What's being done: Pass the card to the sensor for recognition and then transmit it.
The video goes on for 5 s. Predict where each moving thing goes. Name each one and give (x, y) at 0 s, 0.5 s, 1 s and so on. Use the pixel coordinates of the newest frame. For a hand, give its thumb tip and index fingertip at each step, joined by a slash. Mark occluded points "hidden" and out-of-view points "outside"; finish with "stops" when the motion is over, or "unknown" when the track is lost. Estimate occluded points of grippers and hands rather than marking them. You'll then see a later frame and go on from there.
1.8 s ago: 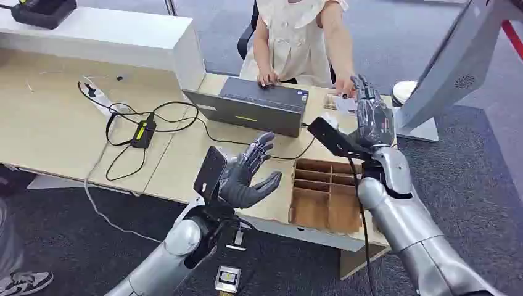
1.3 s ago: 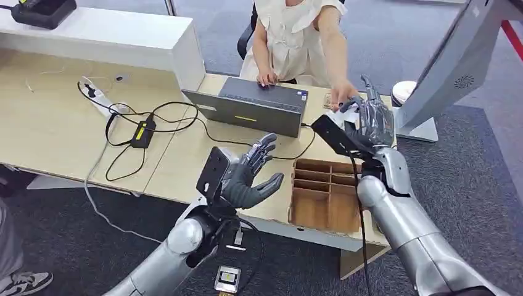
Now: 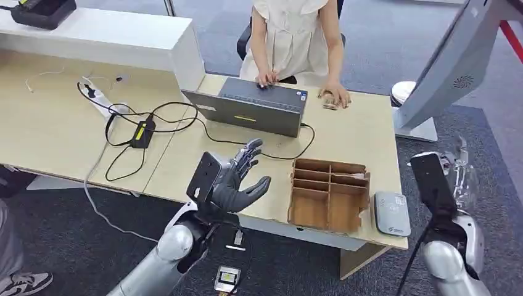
white printed card: (446, 164) (422, 181) (435, 191) (458, 195) (423, 202) hidden hidden (400, 204) (399, 203) (397, 202) (414, 189)
black smartphone: (285, 81) (285, 79) (279, 78) (265, 78) (261, 80) (263, 80) (269, 78) (274, 76) stops
right robot hand: (440, 166)/(445, 157) (416, 182)/(420, 173) (430, 191)/(436, 182) (452, 195)/(458, 186) (418, 203)/(423, 195) (410, 206)/(416, 198) (404, 206)/(410, 198) (398, 207)/(404, 198) (394, 207)/(401, 198) (393, 206)/(398, 197) (409, 192)/(414, 183)
human hand on the left: (276, 78)/(271, 84) (279, 76)/(277, 83) (275, 74)/(273, 81) (264, 71)/(259, 78) (261, 75)/(256, 79) (261, 76)/(256, 80) (266, 70)/(261, 76) (270, 64)/(265, 72) (274, 76)/(266, 82) (275, 82)/(266, 88) (275, 82)/(266, 88)
human hand on the right: (320, 95)/(336, 104) (323, 95)/(337, 103) (324, 96)/(337, 102) (324, 96)/(337, 103) (324, 96)/(337, 102) (324, 96)/(337, 102) (324, 96)/(337, 103) (324, 96)/(337, 103) (324, 96)/(337, 102) (324, 96)/(337, 102) (330, 77)/(344, 89)

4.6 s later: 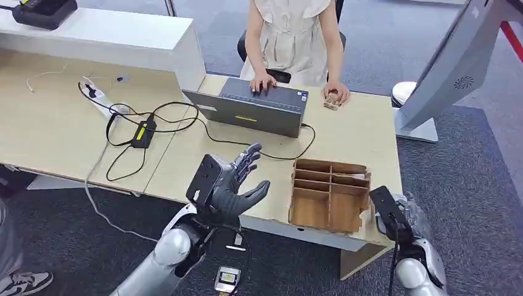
white printed card: (397, 202) (419, 186) (440, 170) (435, 144) (413, 112) (391, 79) (382, 85) hidden (340, 95) (335, 99) (332, 101)
left robot hand: (268, 182)/(260, 145) (270, 183)/(263, 144) (273, 184)/(267, 144) (281, 185)/(277, 144) (294, 186)/(291, 145) (306, 187)/(305, 146) (306, 188)/(304, 147) (301, 186)/(297, 146) (288, 186)/(283, 147) (284, 185)/(278, 146) (281, 180)/(274, 142)
right robot hand: (392, 206)/(398, 197) (413, 189)/(418, 179) (433, 171)/(438, 161) (428, 145)/(433, 134) (405, 113)/(410, 101) (382, 80)/(387, 68) (373, 87)/(377, 78) (353, 101)/(387, 53) (347, 104)/(391, 63) (358, 144)/(391, 96) (357, 177)/(382, 124)
human hand on the left: (275, 83)/(266, 89) (275, 82)/(266, 88) (274, 81)/(266, 87) (272, 80)/(264, 86) (269, 79)/(260, 84) (266, 78)/(256, 83) stops
human hand on the right: (324, 96)/(337, 102) (332, 73)/(345, 86) (339, 49)/(353, 70) (350, 47)/(363, 65) (362, 59)/(373, 68) (374, 71)/(384, 72) (373, 77)/(384, 76) (363, 77)/(371, 78) (347, 90)/(353, 94) (331, 94)/(345, 100) (324, 96)/(339, 103)

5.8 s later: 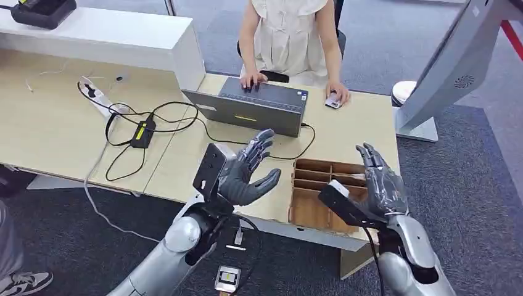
left robot hand: (279, 171)/(272, 131) (280, 171)/(273, 131) (281, 170)/(273, 131) (282, 171)/(275, 131) (286, 174)/(280, 133) (288, 175)/(281, 135) stops
right robot hand: (339, 190)/(358, 146) (341, 188)/(360, 148) (342, 186)/(363, 150) (344, 185)/(365, 153) (346, 185)/(368, 157) (347, 178)/(370, 147) (346, 170)/(370, 134) (344, 171)/(367, 136) (340, 172)/(362, 137) (337, 172)/(358, 138) (336, 174)/(356, 141)
human hand on the left: (266, 78)/(256, 84) (269, 79)/(259, 86) (271, 80)/(263, 88) (274, 80)/(267, 90) (275, 81)/(270, 89) stops

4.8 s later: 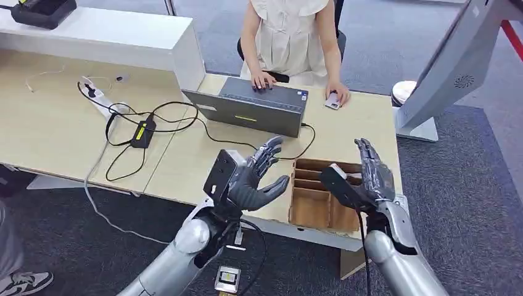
white key card: (352, 176) (352, 176) (352, 175) (366, 160) (380, 146) (376, 124) (372, 102) (360, 90) (343, 89) (340, 85) hidden
left robot hand: (288, 177)/(281, 138) (288, 177)/(281, 139) (288, 177)/(281, 140) (288, 177)/(282, 139) (288, 176)/(282, 137) (296, 179)/(292, 139) (305, 182)/(302, 141) (309, 184)/(306, 143) (307, 185)/(304, 146) (304, 186)/(300, 147) (299, 186)/(294, 146)
right robot hand: (336, 173)/(356, 140) (336, 174)/(355, 142) (344, 177)/(349, 164) (358, 163)/(358, 150) (371, 149)/(367, 135) (368, 127)/(367, 114) (365, 105)/(366, 93) (355, 95)/(359, 84) (338, 108)/(351, 85) (330, 113)/(362, 69) (329, 103)/(369, 59)
human hand on the left: (275, 81)/(271, 87) (275, 81)/(270, 86) (275, 80)/(269, 85) (275, 80)/(269, 85) (275, 79)/(269, 84) outside outside outside outside outside (270, 66)/(266, 73)
human hand on the right: (327, 96)/(340, 102) (327, 96)/(340, 102) (327, 96)/(340, 102) (328, 90)/(343, 99) (330, 84)/(346, 95) (339, 84)/(353, 90) (348, 84)/(361, 86) (347, 86)/(358, 86) (338, 87)/(347, 89) (337, 82)/(345, 86) (336, 81)/(343, 86)

